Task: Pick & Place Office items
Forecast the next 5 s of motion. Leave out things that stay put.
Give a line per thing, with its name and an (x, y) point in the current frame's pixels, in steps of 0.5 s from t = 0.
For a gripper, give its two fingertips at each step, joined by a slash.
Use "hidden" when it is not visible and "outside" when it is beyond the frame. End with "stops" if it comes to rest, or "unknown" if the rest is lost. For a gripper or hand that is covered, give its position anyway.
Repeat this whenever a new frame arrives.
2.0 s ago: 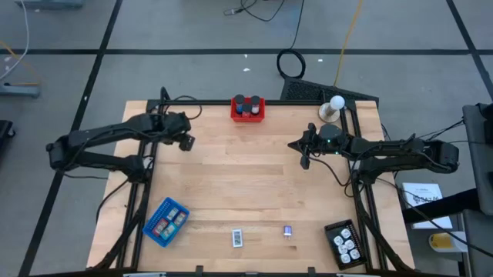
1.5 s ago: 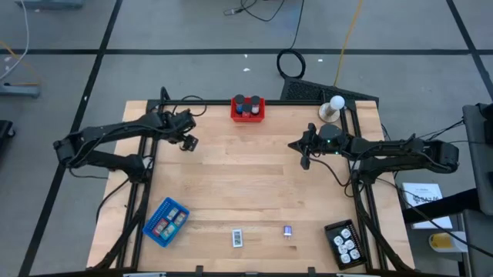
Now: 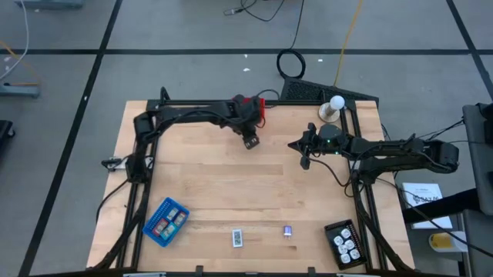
orange paint bottle with black cap: hidden (253, 135) (253, 135) (253, 135) (253, 135) (253, 135) (253, 135) (253, 122) (255, 114) (257, 112) hidden
robot's left gripper: (249, 128)/(253, 135) (248, 123)/(253, 136) (240, 134)/(241, 139) (228, 133)/(228, 133) (225, 130)/(226, 130) stops
robot's right gripper: (288, 144)/(288, 144) (288, 144)/(288, 144) (288, 144)/(288, 143) (274, 139)/(274, 138) (258, 137)/(264, 128) (250, 140)/(255, 127) (247, 137)/(252, 127) (249, 127)/(254, 119) (253, 108)/(259, 101) stops

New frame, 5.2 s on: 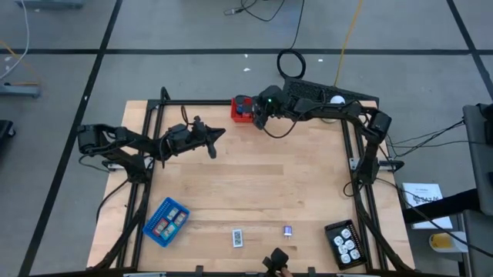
robot's left gripper: (225, 129)/(226, 130) (225, 129)/(226, 130) (225, 129)/(226, 130) (225, 130)/(226, 130) (226, 129)/(227, 130) (244, 149)/(244, 150) (247, 203)/(248, 205) (245, 230)/(249, 238) (241, 230)/(252, 238) (237, 240)/(243, 250) (227, 244)/(231, 255)
robot's right gripper: (254, 111)/(260, 103) (253, 113)/(260, 104) (252, 106)/(261, 96) (270, 115)/(272, 112) (288, 130)/(288, 130) (289, 136)/(289, 136) (287, 148)/(287, 148) (288, 156)/(288, 156) stops

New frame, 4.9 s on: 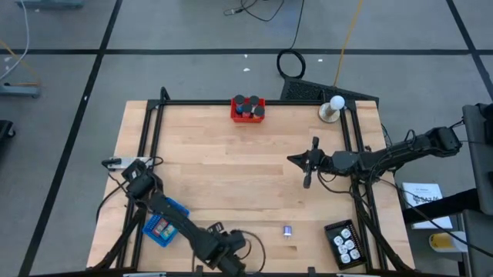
robot's left gripper: (229, 243)/(234, 254) (234, 250)/(235, 252) (230, 240)/(230, 241) (218, 235)/(218, 235) (210, 225)/(220, 233) (205, 221)/(219, 229) (213, 227)/(218, 232) (203, 223)/(207, 229) (164, 229)/(170, 234) (156, 219)/(162, 223) (155, 219)/(161, 223)

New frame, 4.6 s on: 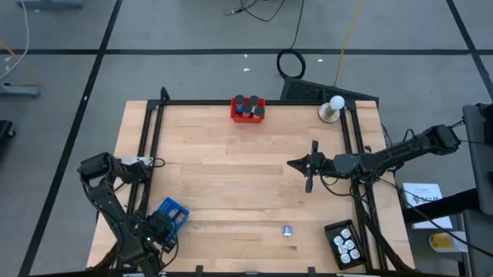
small purple bottle with white cap: (287, 231) (287, 231) (287, 231) (287, 231) (287, 231) (287, 231) (287, 231) (287, 231) (287, 231) (285, 229) (273, 212)
robot's left gripper: (156, 220)/(162, 224) (155, 219)/(162, 223) (150, 217)/(159, 225) (163, 212)/(164, 213) (160, 218)/(160, 219) (194, 210)/(194, 210) (237, 209)/(237, 209) (241, 205)/(241, 205) (241, 203)/(241, 204) (241, 203)/(241, 204) (246, 199)/(247, 202)
robot's right gripper: (287, 162)/(287, 162) (287, 162)/(287, 162) (287, 162)/(287, 162) (287, 162)/(287, 162) (287, 162)/(287, 162) (288, 167)/(288, 167) (288, 186)/(288, 185) (295, 226)/(290, 216) (290, 234)/(282, 226) (288, 234)/(285, 228) (265, 207)/(266, 201)

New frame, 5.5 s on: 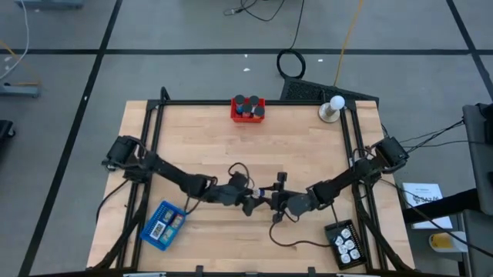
robot's left gripper: (256, 192)/(264, 202) (257, 190)/(264, 196) (257, 190)/(261, 194) (260, 185)/(264, 190) (263, 188)/(266, 194) (263, 188)/(267, 196) (262, 183)/(267, 195) (263, 207)/(262, 213) (248, 202)/(248, 203) (229, 182)/(229, 183) (229, 175)/(229, 176)
robot's right gripper: (258, 196)/(259, 189) (258, 197)/(259, 191) (262, 199)/(264, 188) (281, 188)/(283, 181) (285, 187)/(285, 187) (285, 188)/(285, 187) (284, 190)/(284, 189) (282, 189)/(283, 185) (280, 186)/(283, 178) (279, 178)/(279, 178) (262, 190)/(265, 180)

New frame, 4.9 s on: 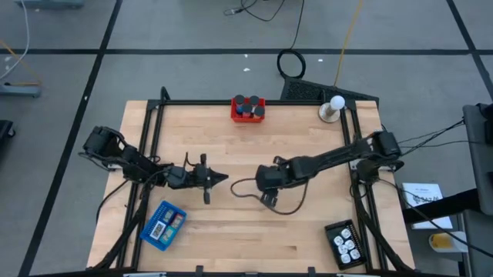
robot's right gripper: (264, 188)/(267, 180) (260, 195)/(263, 182) (264, 196)/(266, 187) (268, 195)/(273, 183) (266, 192)/(270, 184) (268, 193)/(271, 186) (287, 207)/(291, 200) (315, 230)/(319, 224) (332, 237)/(338, 231) (332, 235)/(338, 230) (332, 231)/(338, 226)

